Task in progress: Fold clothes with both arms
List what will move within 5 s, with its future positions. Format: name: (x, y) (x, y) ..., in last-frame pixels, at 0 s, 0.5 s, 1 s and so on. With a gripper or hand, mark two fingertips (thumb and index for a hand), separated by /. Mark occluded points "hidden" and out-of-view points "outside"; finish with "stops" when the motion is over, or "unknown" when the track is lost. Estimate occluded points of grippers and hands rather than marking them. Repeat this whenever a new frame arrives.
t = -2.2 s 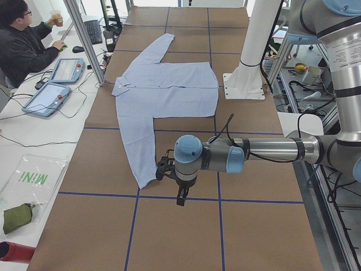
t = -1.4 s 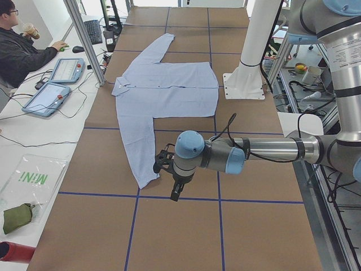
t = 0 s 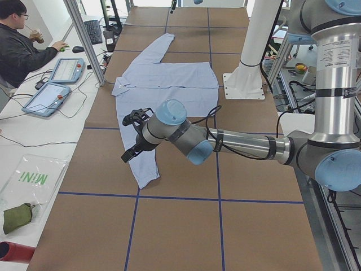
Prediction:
plastic drink cup: (37, 36) (38, 36) (38, 36) (38, 36) (48, 26) (61, 12) (73, 10) (85, 13) (90, 14) stops
hand on the left: (37, 36)/(41, 34) (38, 36)/(41, 34) (38, 36)/(41, 34) (38, 36)/(42, 34) (48, 27)/(51, 24) (63, 15)/(64, 11) (71, 12)/(73, 8) (77, 12)/(80, 9) (63, 28)/(66, 27) (47, 44)/(51, 43) outside
robot's left gripper: (126, 160)/(143, 149) (127, 161)/(143, 150) (128, 164)/(144, 153) (127, 166)/(144, 154) (127, 166)/(144, 155) (128, 166)/(145, 155) stops
robot's right gripper: (171, 14)/(171, 10) (170, 26)/(172, 23) (170, 31)/(171, 29) (171, 34)/(172, 33) (172, 36)/(173, 34) (172, 37)/(173, 35) (172, 37)/(172, 36) (171, 35)/(171, 35) (159, 38)/(159, 38) (150, 51)/(150, 51) (149, 72)/(149, 72)

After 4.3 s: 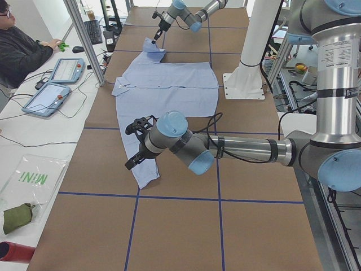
hand on the right: (57, 40)/(62, 41) outside outside outside outside outside outside outside outside outside (32, 62)/(37, 64)
robot's left gripper: (130, 167)/(146, 155) (130, 168)/(146, 156) (130, 168)/(146, 156) (130, 168)/(146, 156) (130, 168)/(146, 156) (130, 168)/(146, 156) (130, 175)/(145, 161) (140, 188)/(151, 172) (149, 188)/(156, 172) (152, 188)/(158, 172) (151, 185)/(157, 171)
robot's right gripper: (152, 45)/(152, 45) (148, 62)/(148, 62) (150, 80)/(150, 80) (150, 87)/(150, 87) (152, 89)/(153, 87) (148, 78)/(151, 69) (142, 51)/(145, 44) (150, 25)/(150, 19) (157, 14)/(156, 8) (160, 11)/(158, 6) (161, 11)/(159, 6)

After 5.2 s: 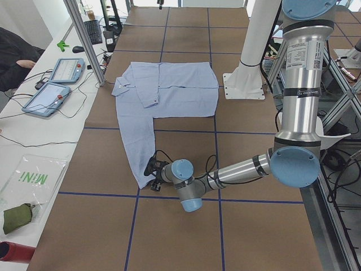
light blue shirt: (159, 104) (159, 104) (159, 104) (160, 101) (161, 98) (163, 96) (164, 93) (166, 91) stops
hand on the right: (32, 62)/(37, 64) (43, 57)/(47, 60) (54, 53)/(56, 56) stops
robot's left gripper: (152, 185)/(157, 171) (153, 184)/(158, 172) (153, 177)/(154, 173) (153, 160)/(153, 160) (148, 132)/(148, 132) (143, 102)/(143, 102) (153, 77)/(153, 77) (162, 69)/(162, 69) (164, 68)/(165, 65) (166, 71)/(171, 61) (177, 73)/(183, 63)
robot's right gripper: (160, 10)/(158, 5) (160, 10)/(158, 5) (160, 10)/(158, 5) (160, 10)/(158, 5) (160, 10)/(158, 5) (161, 11)/(159, 6) (161, 11)/(160, 6) (161, 11)/(160, 6) (161, 11)/(160, 6) (161, 10)/(160, 5) (172, 18)/(172, 14)

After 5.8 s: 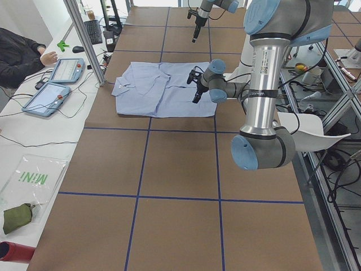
hand on the left: (43, 53)/(45, 55) (40, 54)/(42, 58) (38, 56)/(38, 61) (35, 58)/(35, 64) (35, 58)/(35, 64) stops
hand on the right: (54, 53)/(58, 55) (47, 52)/(51, 55) (41, 51)/(44, 55) (34, 50)/(37, 55) (33, 49)/(36, 54) stops
robot's left gripper: (193, 102)/(198, 91) (204, 112)/(206, 101) (208, 115)/(209, 105) (212, 116)/(211, 108) (212, 118)/(212, 110) (213, 117)/(212, 112) (212, 114)/(212, 113) (212, 113)/(212, 113) (212, 112)/(212, 112) stops
robot's right gripper: (193, 43)/(194, 37) (195, 45)/(196, 39) (195, 45)/(196, 40) (195, 45)/(196, 40) (195, 46)/(196, 40) (196, 46)/(196, 40) (196, 46)/(197, 40) (198, 47)/(199, 42) (203, 53)/(205, 49) (204, 62)/(206, 58) (205, 64)/(207, 60)

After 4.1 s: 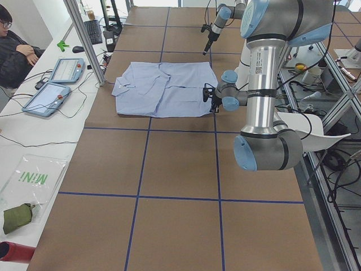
light blue shirt: (166, 90) (166, 90) (166, 90) (166, 90) (166, 90) (166, 89) (174, 78) (173, 80) (171, 82) (169, 84) (167, 85)
hand on the left: (34, 59)/(33, 66) (34, 59)/(33, 66) (34, 59)/(33, 67) (34, 59)/(33, 67) (34, 59)/(33, 67) (34, 59)/(33, 67) (34, 59)/(33, 67) (34, 59)/(33, 67) (34, 59)/(33, 67) (35, 58)/(34, 65) (38, 52)/(40, 57)
hand on the right: (30, 47)/(34, 53) (30, 48)/(34, 53) (30, 48)/(34, 54) (31, 48)/(34, 54) (31, 48)/(34, 54) (31, 48)/(34, 54) (31, 48)/(34, 54) (31, 48)/(34, 54) (31, 48)/(34, 54) (32, 48)/(36, 53) (38, 48)/(42, 52)
robot's left gripper: (211, 112)/(211, 111) (210, 111)/(210, 111) (209, 111)/(209, 111) (209, 111)/(209, 111) (209, 111)/(209, 111) (210, 107)/(210, 107) (219, 91)/(219, 91) (225, 73)/(225, 73) (195, 76)/(195, 76) (169, 78)/(169, 78) (155, 87)/(155, 87)
robot's right gripper: (204, 56)/(206, 51) (204, 62)/(206, 59) (205, 64)/(207, 60) (207, 64)/(208, 62) (207, 64)/(208, 64) (208, 58)/(208, 58) (214, 36)/(214, 36) (211, 28)/(211, 28) (195, 28)/(195, 28) (174, 37)/(174, 37) (159, 45)/(159, 45)

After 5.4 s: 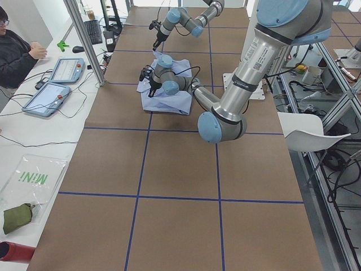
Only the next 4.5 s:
hand on the left: (41, 48)/(45, 51) (46, 47)/(51, 49) (51, 45)/(56, 47) (51, 45)/(56, 46) (51, 44)/(57, 46) (51, 44)/(56, 46) (50, 44)/(55, 46) (50, 46)/(56, 48) (51, 48)/(57, 49) (52, 49)/(58, 50)
hand on the right: (43, 49)/(47, 51) (50, 48)/(53, 51) (56, 48)/(59, 51) (55, 47)/(59, 50) (54, 47)/(58, 48) (52, 46)/(56, 48) (49, 47)/(53, 49) (46, 52)/(50, 54) (43, 57)/(47, 60) (42, 60)/(45, 63)
robot's left gripper: (150, 96)/(150, 96) (142, 96)/(142, 96) (139, 99)/(139, 98) (138, 100)/(140, 98) (149, 107)/(156, 97) (169, 115)/(175, 103) (177, 115)/(180, 105) (181, 111)/(183, 106) (183, 110)/(183, 110) (163, 115)/(163, 115)

